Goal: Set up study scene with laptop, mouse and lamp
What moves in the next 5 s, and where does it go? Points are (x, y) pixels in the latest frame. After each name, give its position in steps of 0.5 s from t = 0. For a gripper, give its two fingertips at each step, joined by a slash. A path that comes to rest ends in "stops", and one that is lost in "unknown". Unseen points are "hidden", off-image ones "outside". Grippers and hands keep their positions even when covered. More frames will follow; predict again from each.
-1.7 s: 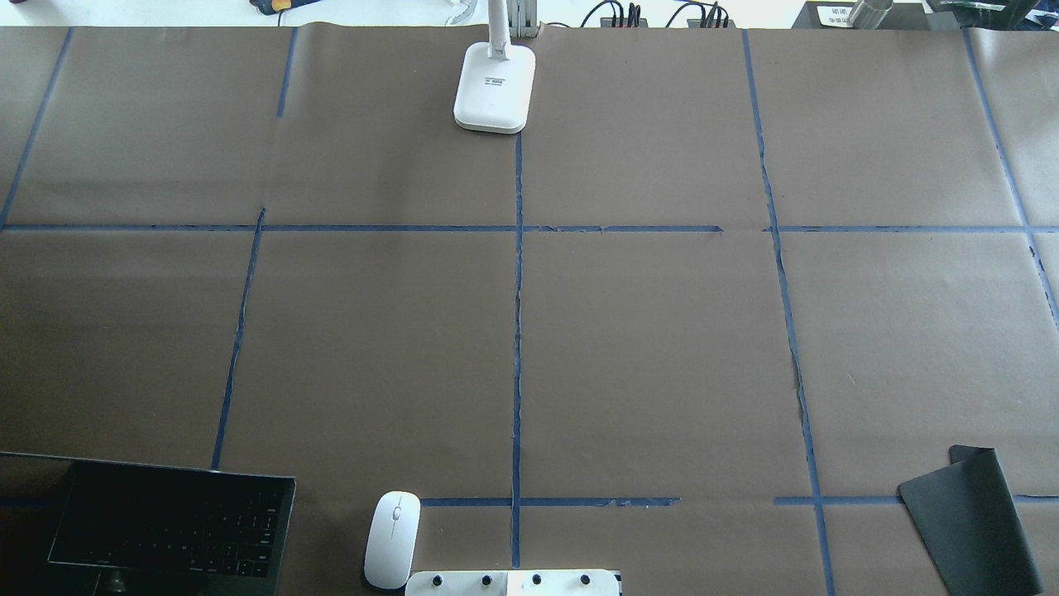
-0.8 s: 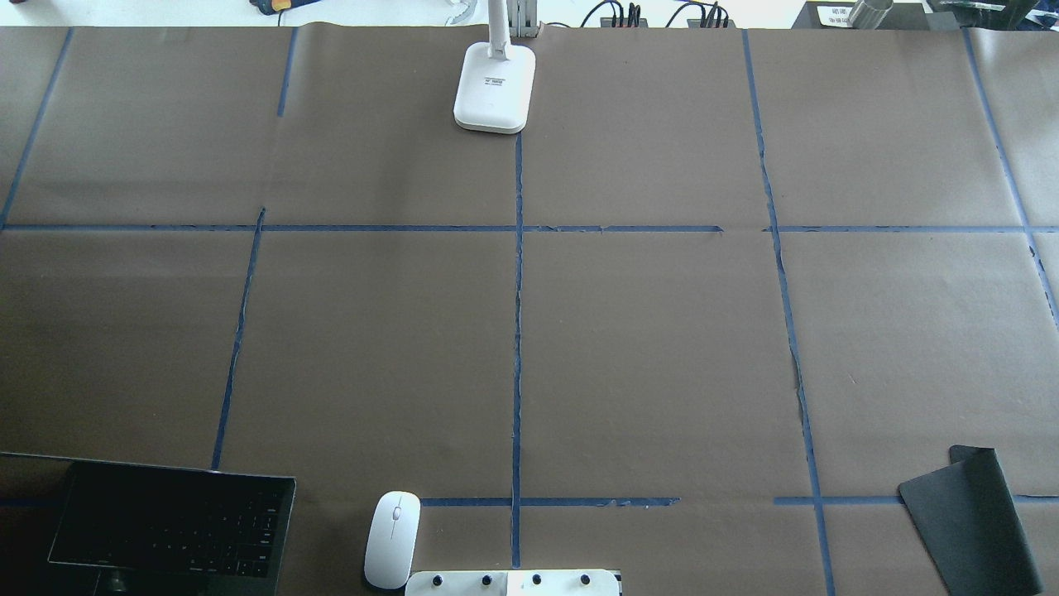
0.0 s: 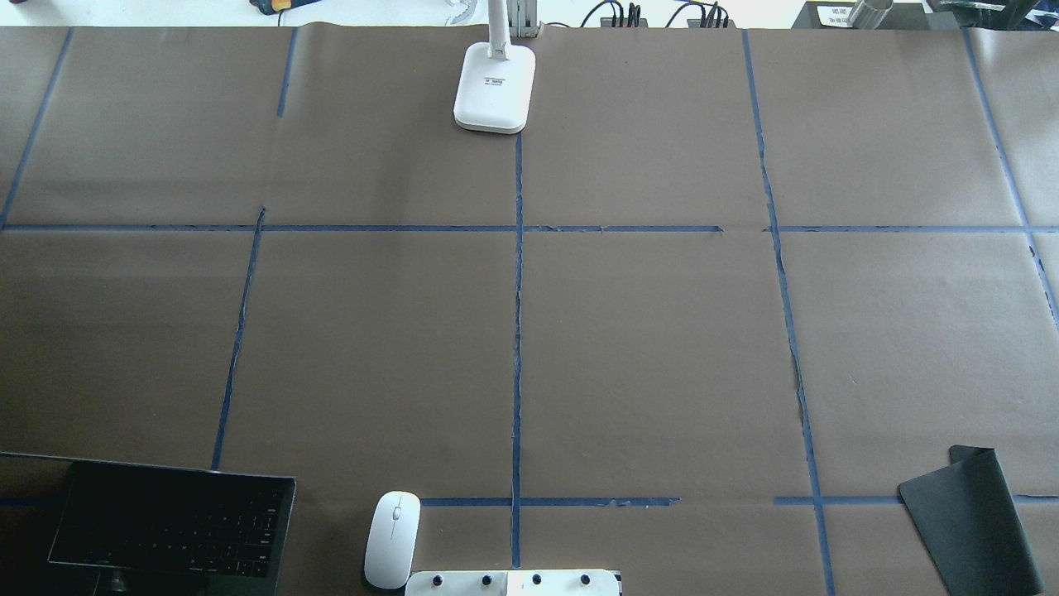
robot's left gripper: outside outside outside outside outside outside outside/(39, 382) outside/(58, 399) (17, 510)/(78, 426) (41, 519)/(102, 437) (58, 517)/(116, 438)

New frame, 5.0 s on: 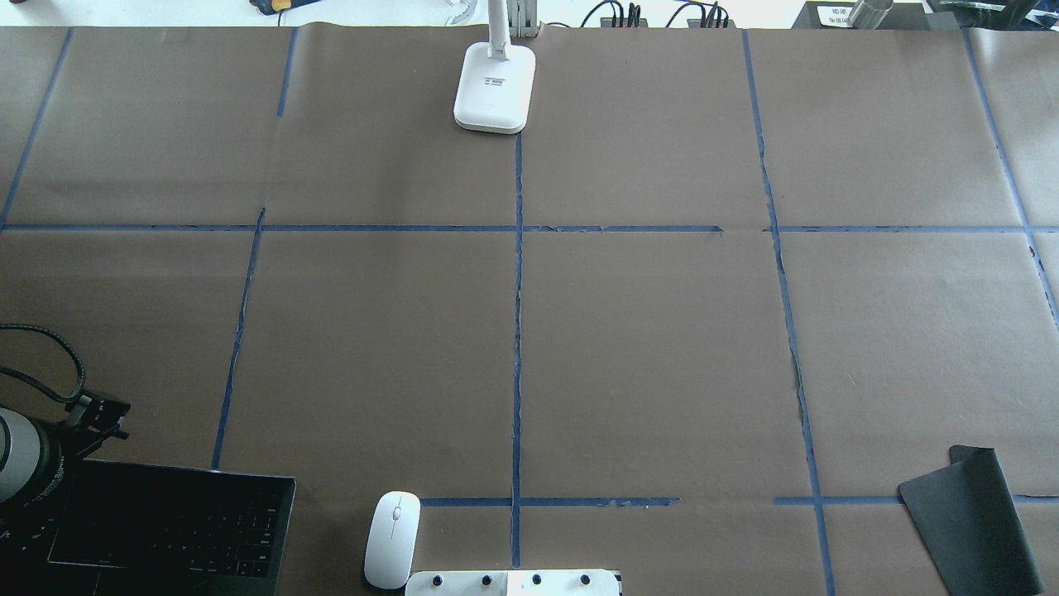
grey laptop: (162, 536) (162, 536) (140, 525) (140, 460) (182, 352) (251, 283) (337, 266) (415, 261) (451, 253) (469, 245) (477, 247)
robot's left gripper: (58, 517)/(116, 437) (77, 489)/(107, 447) (85, 447)/(88, 442) (69, 373)/(71, 368) (115, 246)/(117, 241) (212, 181)/(213, 177) (319, 173)/(319, 169) (410, 168)/(410, 164) (450, 164)/(450, 160) (467, 160)/(467, 156) (471, 168)/(470, 164)

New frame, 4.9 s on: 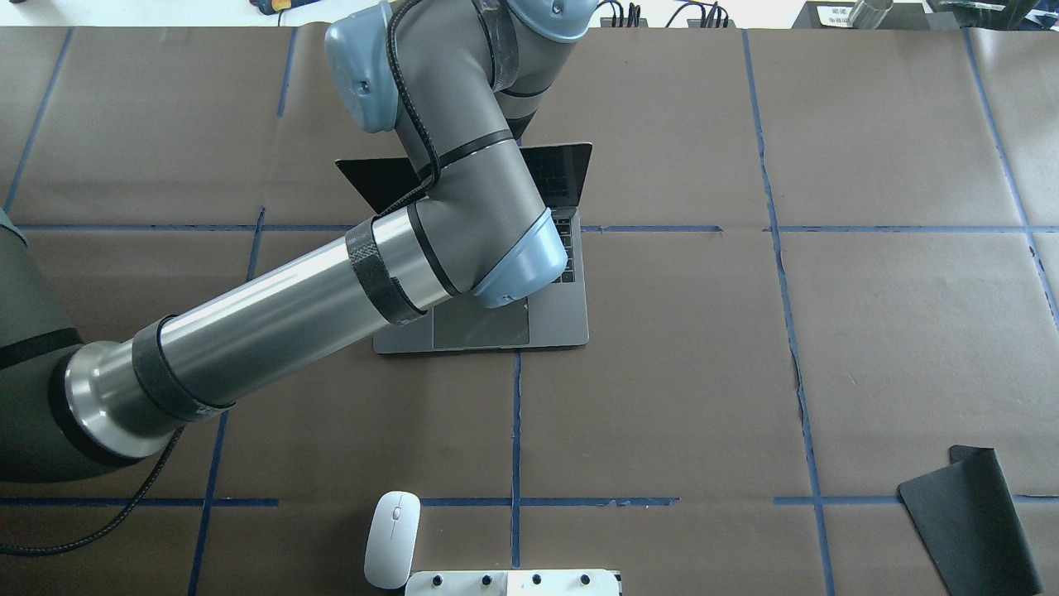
robot's left gripper: (469, 167)/(469, 163) (477, 167)/(477, 163) (486, 167)/(485, 163) (492, 181)/(489, 149) (497, 192)/(493, 124) (457, 203)/(469, 133) (359, 251)/(400, 180) (335, 309)/(402, 257) (328, 366)/(407, 341) (333, 379)/(412, 362) (337, 379)/(416, 362)
robot's right gripper: outside outside outside outside outside outside outside (1009, 258)/outside (953, 326)/(1019, 339) (926, 406)/(993, 414) (960, 474)/(1029, 477)

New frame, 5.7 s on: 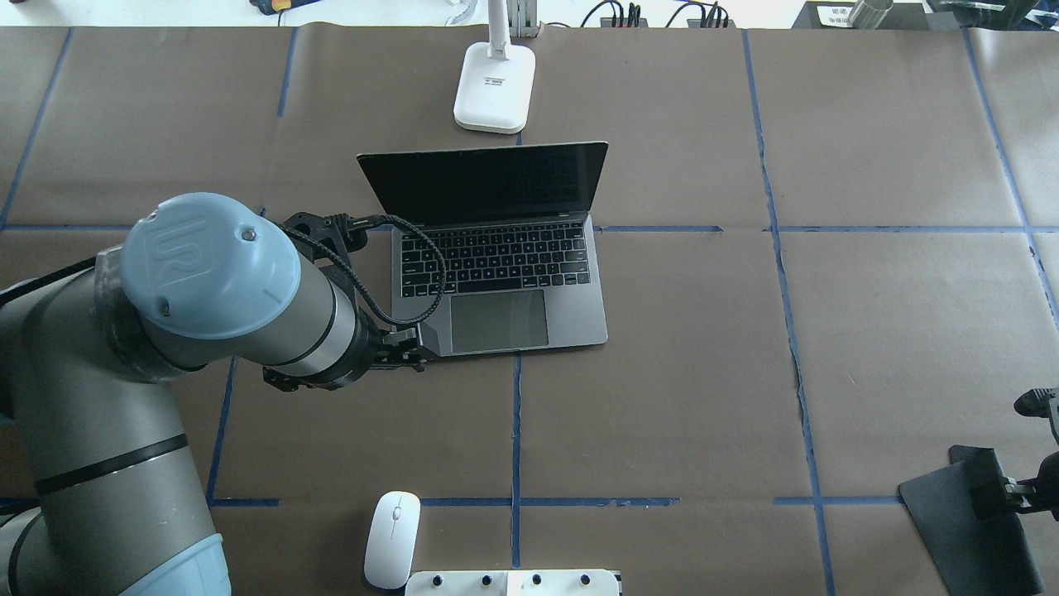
black mouse pad: (973, 526) (975, 527) (978, 528) (947, 512) (857, 451) (768, 387) (697, 334) (665, 304) (653, 293) stops
robot's left gripper: (338, 380)/(418, 363) (338, 380)/(418, 362) (338, 379)/(418, 362) (338, 379)/(418, 362) (337, 378)/(417, 360) (335, 377)/(415, 358) (334, 379)/(415, 358) (334, 380)/(415, 359) (334, 380)/(415, 359) (321, 402)/(401, 384) (323, 472)/(402, 463)
robot's right gripper: (980, 512)/(1052, 513) (993, 518)/(1035, 519) (1009, 519)/(1010, 519) (983, 501)/(984, 501) (890, 440)/(891, 440) (791, 377)/(792, 377) (727, 320)/(728, 320) (694, 293)/(694, 293) (683, 287)/(686, 287) (686, 263)/(712, 270) (720, 212)/(774, 230)

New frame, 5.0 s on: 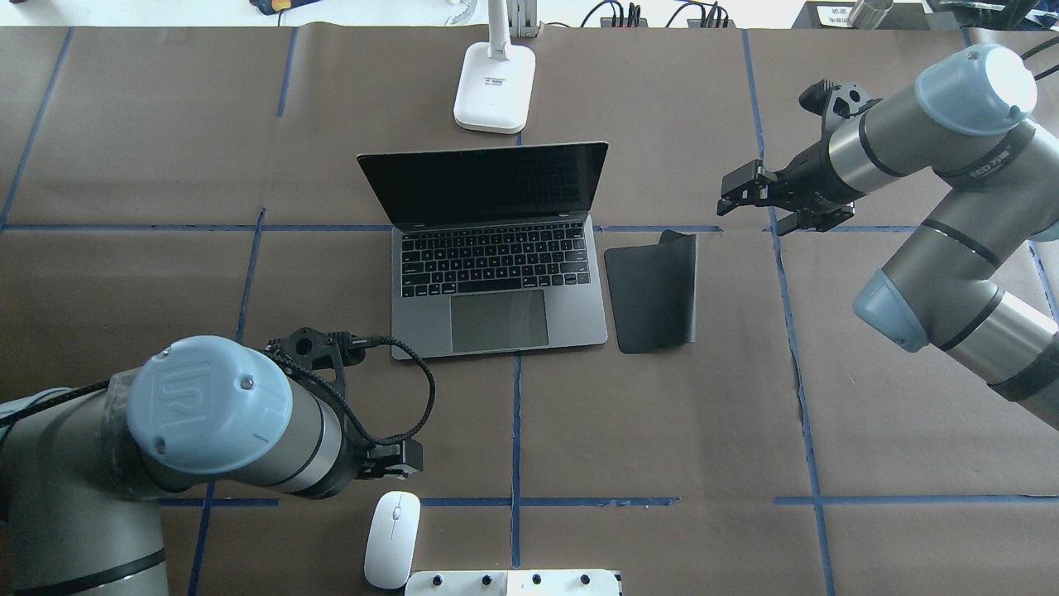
white computer mouse: (392, 540) (392, 540) (392, 540) (392, 540) (392, 540) (394, 533) (395, 526) (397, 518) (427, 435) (530, 353) (620, 302)
robot's left gripper: (324, 476)/(403, 466) (343, 510)/(418, 506) (363, 527)/(433, 525) (362, 534)/(432, 533) (359, 534)/(429, 533) (360, 534)/(428, 533) (375, 533)/(421, 532) (378, 513)/(425, 512) (406, 432)/(453, 433) (504, 350)/(551, 347) (596, 296)/(642, 293)
robot's right gripper: (722, 210)/(777, 228) (795, 179)/(861, 189) (833, 165)/(904, 170) (836, 165)/(907, 170) (835, 165)/(907, 170) (835, 166)/(907, 171) (836, 166)/(907, 171) (839, 166)/(910, 171) (878, 178)/(950, 179) (1010, 201)/outside outside

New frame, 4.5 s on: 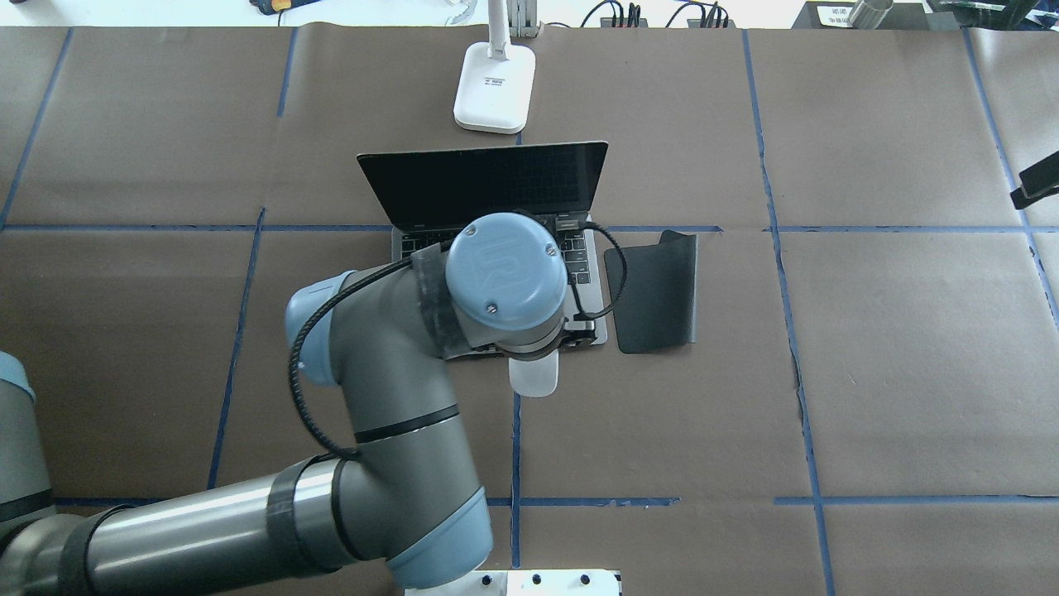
white computer mouse: (534, 349) (623, 300) (635, 298) (644, 296) stops
robot's left gripper: (509, 347)/(556, 344) (599, 295)/(644, 292) (625, 288)/(668, 285) (623, 294)/(663, 289) (631, 293)/(670, 286) (623, 291)/(683, 279) (585, 271)/(647, 255) (440, 283)/(509, 274) (300, 285)/(372, 285) (144, 255)/(217, 263) outside/(45, 234)
robot's right gripper: (1016, 202)/outside outside outside outside outside outside outside outside outside outside outside

